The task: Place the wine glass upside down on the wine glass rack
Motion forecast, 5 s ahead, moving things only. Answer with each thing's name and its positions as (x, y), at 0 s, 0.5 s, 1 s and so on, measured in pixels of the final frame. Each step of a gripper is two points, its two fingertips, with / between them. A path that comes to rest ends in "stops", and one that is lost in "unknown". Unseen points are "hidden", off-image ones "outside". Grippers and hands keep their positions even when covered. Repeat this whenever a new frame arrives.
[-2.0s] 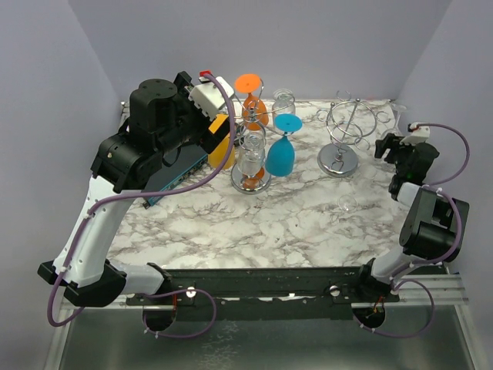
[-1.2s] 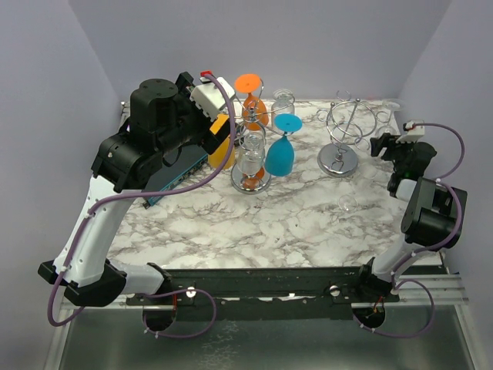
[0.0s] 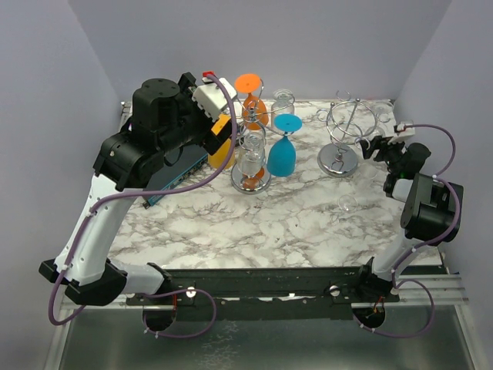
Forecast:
clear wine glass: (360, 185) (360, 185) (360, 185) (360, 185) (360, 185) (360, 185) (360, 185) (360, 185) (360, 184) (357, 180) (351, 166)
robot's left gripper: (203, 100)/(229, 129) (206, 101)/(231, 129) (207, 100)/(232, 129) (206, 100)/(232, 129) (204, 106)/(229, 135) (200, 102)/(227, 129) (203, 107)/(229, 132) (203, 106)/(229, 131) (206, 110)/(231, 135) (210, 112)/(235, 137) (215, 114)/(240, 140)
robot's right gripper: (362, 140)/(380, 138) (361, 144)/(378, 141) (357, 146)/(380, 143) (365, 141)/(389, 141) (370, 143)/(392, 153) (376, 133)/(394, 148) (369, 150)/(388, 166) (367, 158)/(385, 170) (368, 170)/(378, 178) (370, 176)/(371, 177) (369, 173)/(371, 175)

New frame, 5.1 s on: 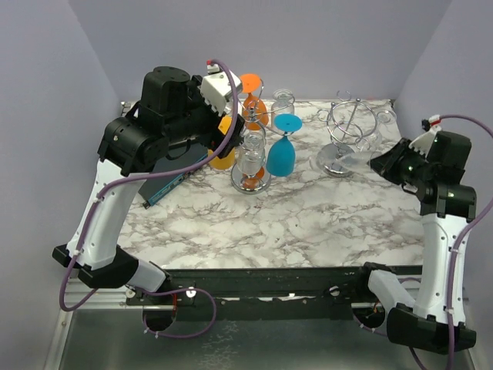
clear wine glass: (350, 161) (343, 124) (341, 115) (340, 113) (340, 114) (335, 118) (328, 124) (320, 129) (319, 139) (318, 148) (318, 152)
robot's left gripper: (217, 113)/(241, 139) (224, 106)/(249, 132) (234, 104)/(258, 130) (251, 101)/(273, 126) (267, 94)/(288, 119) (281, 101)/(284, 104) (286, 81)/(286, 81) (290, 89)/(290, 90) (291, 115)/(291, 116) (301, 125)/(301, 125) (315, 130)/(314, 130)
robot's right gripper: (370, 162)/(372, 163) (364, 120)/(365, 120) (364, 111)/(365, 111) (363, 114)/(364, 114) (361, 111)/(362, 111) (358, 117)/(359, 117) (346, 144)/(355, 138) (341, 156)/(354, 149) (335, 159)/(352, 147) (331, 166)/(343, 149) (318, 180)/(328, 162)

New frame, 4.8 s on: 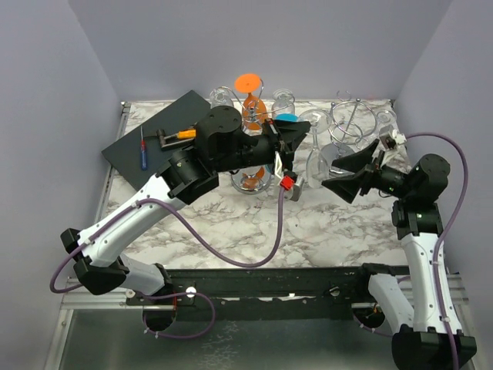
clear wine glass: (317, 153) (321, 150) (323, 148) (320, 154) (321, 154) (321, 149) (318, 141) (316, 133) (314, 130) (312, 128) (311, 127)
robot's left gripper: (310, 128)/(310, 128) (316, 130)/(316, 131) (315, 129)/(315, 130) (314, 136)/(314, 137) (316, 136)/(315, 139) (311, 115)/(307, 152) (283, 111)/(288, 150) (262, 111)/(277, 148) (248, 98)/(268, 134) (248, 99)/(268, 135) (246, 104)/(266, 139)
robot's right gripper: (323, 180)/(333, 162) (308, 179)/(321, 160) (305, 174)/(320, 159) (306, 183)/(320, 163) (306, 185)/(314, 171) (310, 171)/(322, 164) (307, 162)/(319, 158) (298, 150)/(310, 146) (294, 145)/(307, 142) (294, 143)/(307, 141) (294, 141)/(307, 139)

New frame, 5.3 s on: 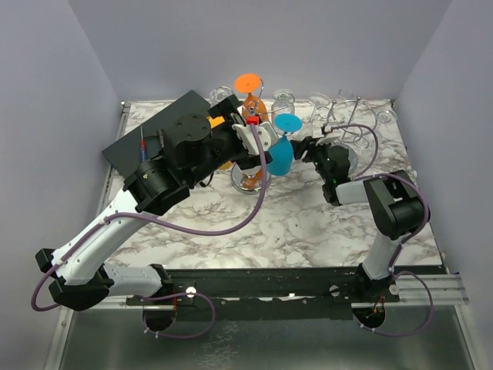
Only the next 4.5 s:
robot's left gripper: (244, 104)/(264, 139) (244, 109)/(263, 144) (242, 110)/(262, 145) (242, 110)/(262, 145) (240, 105)/(261, 139) (158, 55)/(192, 67) (146, 142)/(174, 144) (161, 176)/(186, 175) (164, 180)/(188, 180) (163, 175)/(187, 176)
robot's right gripper: (293, 140)/(306, 138) (299, 141)/(312, 141) (296, 143)/(309, 144) (294, 145)/(317, 147) (308, 158)/(332, 162) (325, 155)/(350, 162) (352, 178)/(376, 191) (366, 186)/(388, 202) (360, 175)/(384, 188) (355, 170)/(380, 178)

